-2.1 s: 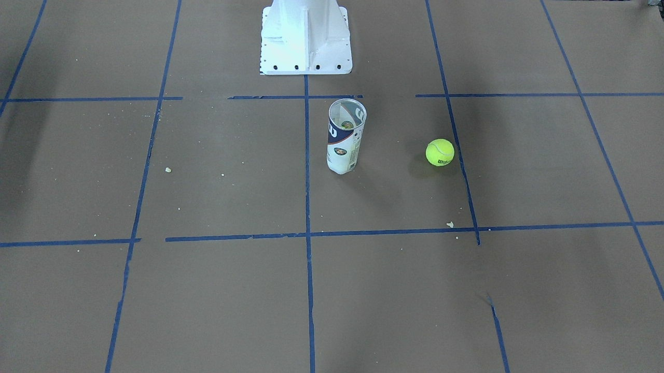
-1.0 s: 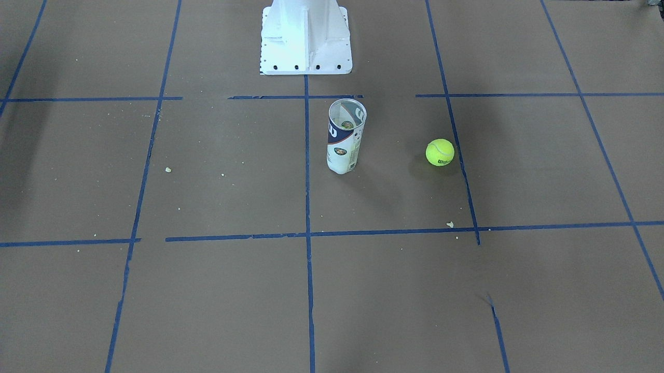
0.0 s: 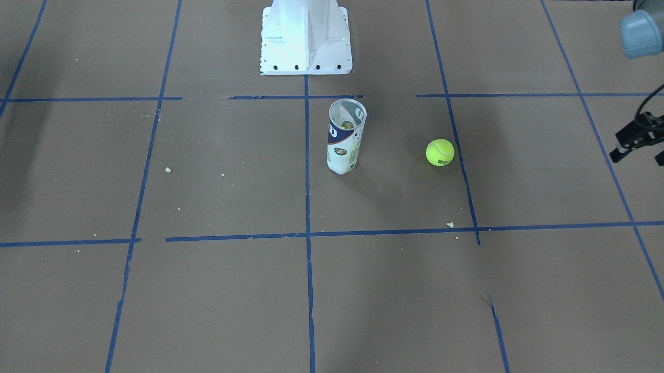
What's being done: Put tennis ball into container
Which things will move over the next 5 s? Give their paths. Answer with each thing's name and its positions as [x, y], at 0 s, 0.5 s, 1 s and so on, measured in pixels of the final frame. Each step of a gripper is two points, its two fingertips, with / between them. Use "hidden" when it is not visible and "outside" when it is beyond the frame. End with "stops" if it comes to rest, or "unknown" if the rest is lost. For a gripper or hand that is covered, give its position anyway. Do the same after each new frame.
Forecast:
yellow tennis ball: [440, 152] [440, 152] [440, 152] [440, 152] [440, 152] [440, 152] [440, 152] [440, 152] [442, 149] [448, 139] [443, 127]
robot's left gripper: [658, 164]/[615, 161] [544, 162]/[506, 162] [484, 156]/[449, 157] [465, 152]/[431, 155] [460, 153]/[427, 156] [457, 158]/[425, 160] [455, 159]/[423, 160] [455, 158]/[423, 159] [449, 158]/[426, 159] [460, 142]/[436, 143] [468, 121]/[441, 123]

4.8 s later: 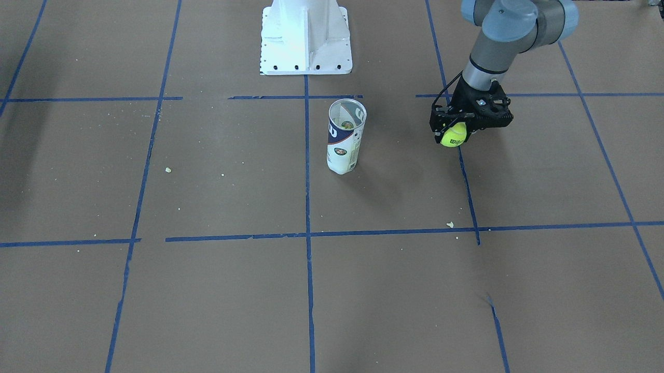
yellow tennis ball: [452, 133] [427, 119] [402, 106] [378, 98] [358, 104] [352, 112] [347, 120] stops
robot's left gripper: [471, 130]/[445, 132] [450, 105]/[421, 109] [406, 101]/[377, 107] [378, 110]/[349, 117] [371, 109]/[342, 117] [368, 111]/[340, 118] [374, 109]/[335, 118] [379, 109]/[338, 118] [436, 121]/[392, 123] [563, 151]/[514, 146] outside/[636, 158]

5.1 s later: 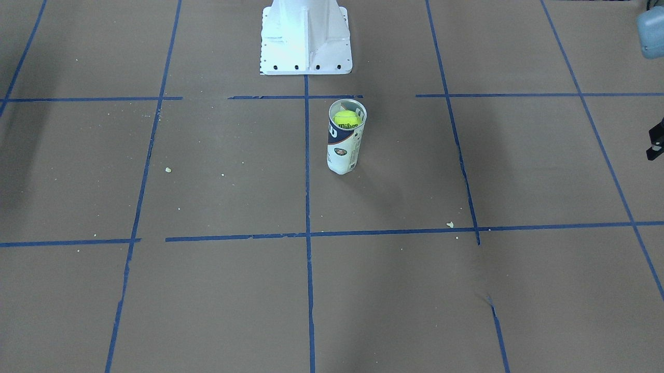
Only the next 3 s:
robot's left gripper: outside/[649, 158] outside outside outside outside stops

